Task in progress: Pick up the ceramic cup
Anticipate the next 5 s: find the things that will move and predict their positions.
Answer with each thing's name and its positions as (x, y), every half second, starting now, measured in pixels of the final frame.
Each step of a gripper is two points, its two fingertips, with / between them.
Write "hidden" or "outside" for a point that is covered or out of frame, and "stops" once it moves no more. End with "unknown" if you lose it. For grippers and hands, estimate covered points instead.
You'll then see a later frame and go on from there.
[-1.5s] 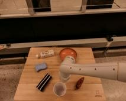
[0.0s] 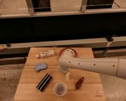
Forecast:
robot's right gripper: (66, 85)/(55, 75) (67, 82)/(57, 72) (70, 83)/(59, 72) (68, 88)/(57, 76) (65, 92)/(54, 79) (61, 96)/(49, 83) (58, 96)/(46, 83) (59, 96)/(48, 84) (58, 99)/(45, 88) (57, 100)/(44, 89) (56, 100)/(43, 90)

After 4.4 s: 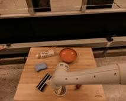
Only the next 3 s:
white ceramic cup: (60, 89) (60, 89) (58, 89) (57, 89) (58, 87) (59, 84) (60, 82)
robot's right gripper: (57, 100)/(44, 89) (56, 100)/(43, 90) (55, 97)/(44, 90) (51, 94)/(48, 92) (50, 92)/(50, 92) (52, 88)/(51, 88) (54, 85)/(53, 84)

